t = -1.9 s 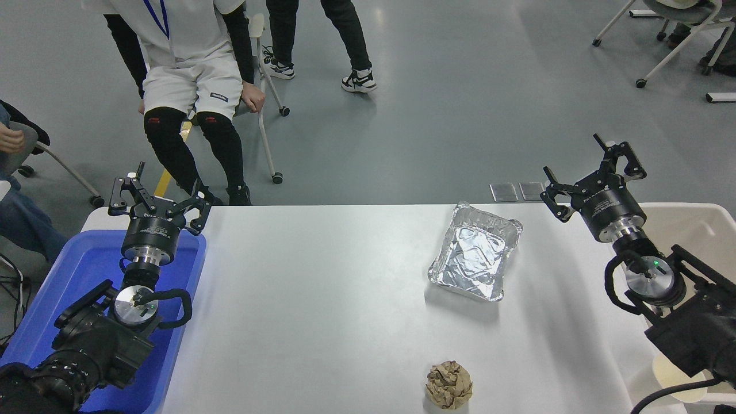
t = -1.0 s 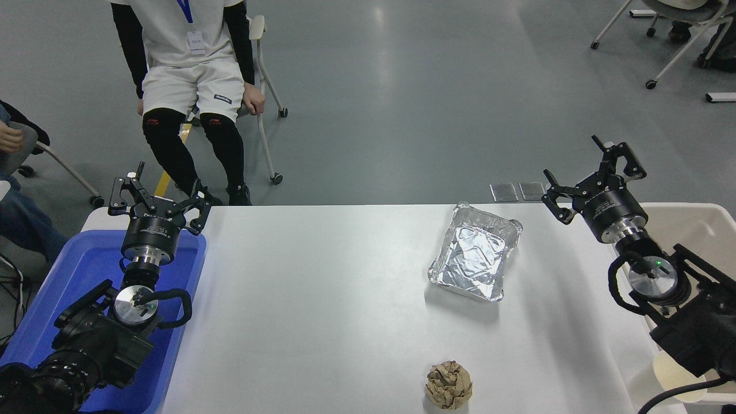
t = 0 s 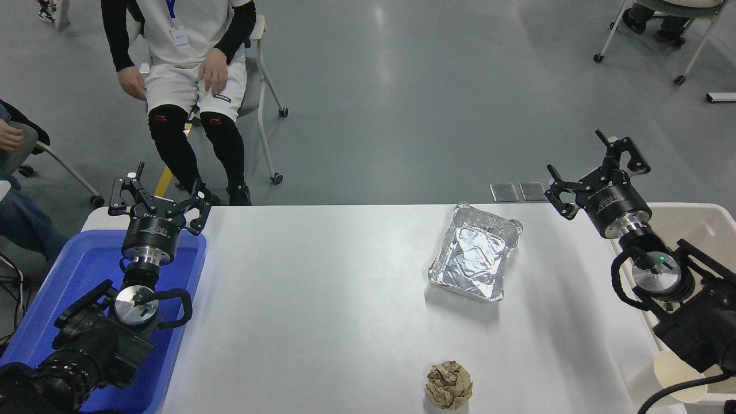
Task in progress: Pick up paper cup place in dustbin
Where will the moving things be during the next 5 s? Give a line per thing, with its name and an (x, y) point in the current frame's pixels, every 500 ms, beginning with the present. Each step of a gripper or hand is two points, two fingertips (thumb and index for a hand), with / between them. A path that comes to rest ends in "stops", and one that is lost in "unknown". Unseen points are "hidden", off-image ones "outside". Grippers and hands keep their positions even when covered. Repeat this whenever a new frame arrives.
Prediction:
seated person's left hand: (145, 90)/(144, 100) (131, 50)/(128, 59) (129, 54)/(126, 64) (158, 66)/(158, 79) (167, 64)/(172, 80) (176, 63)/(184, 79) stops
seated person's right hand: (200, 78)/(208, 92) (197, 74)/(201, 83) (198, 77)/(202, 86) (193, 69)/(193, 77) (173, 61)/(175, 75) (164, 57)/(168, 72) (167, 57)/(171, 69) stops
robot's right gripper: (594, 134)/(550, 165) (594, 148)/(550, 177) (593, 151)/(550, 181) (605, 134)/(576, 176) (609, 140)/(613, 185) (601, 145)/(634, 180) (598, 120)/(658, 122) (589, 115)/(654, 101) (607, 124)/(673, 111) (689, 200)/outside outside

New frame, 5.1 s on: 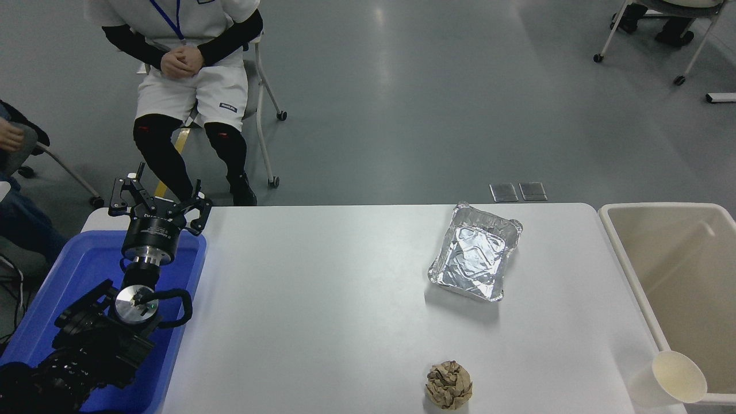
white paper cup: (668, 381) (668, 381) (668, 381) (668, 381) (668, 381) (668, 381) (668, 381) (668, 380) (660, 378) (650, 368) (661, 337)
robot's right gripper: outside (720, 332)/outside (697, 359)/outside (691, 382)/outside (677, 375)/outside (676, 372)/outside (679, 377)/outside (681, 388)/(708, 398) (679, 401)/(679, 401) (672, 393)/(672, 393) (681, 370)/(681, 370)

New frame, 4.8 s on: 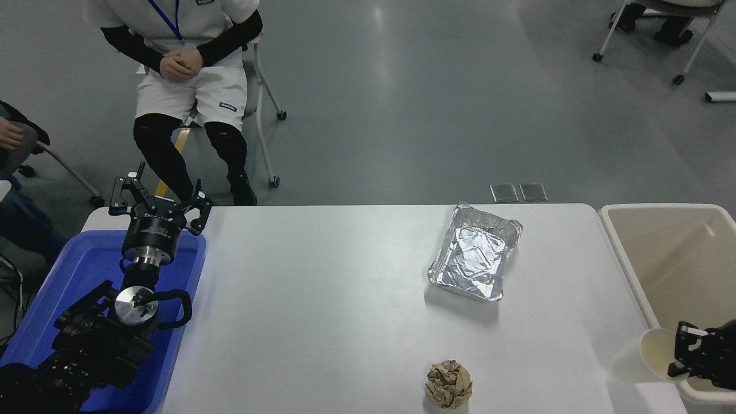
white paper cup: (650, 358) (678, 307) (709, 195) (729, 147) hidden hidden hidden (730, 273) (723, 293) (722, 296) hidden
robot's right gripper: (672, 380)/(672, 380) (700, 330)/(700, 330) outside outside outside outside outside outside outside outside outside

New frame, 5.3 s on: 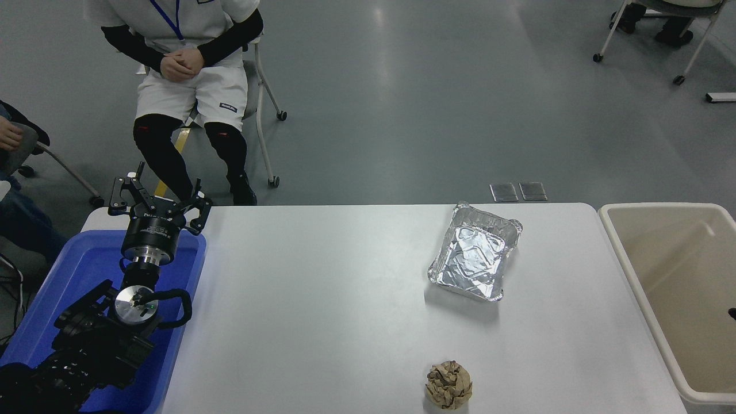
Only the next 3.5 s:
robot's right gripper: outside (717, 242)/outside (668, 240)/(716, 273) (656, 230)/(724, 242) (594, 181)/(658, 176) (545, 145)/(607, 135) stops

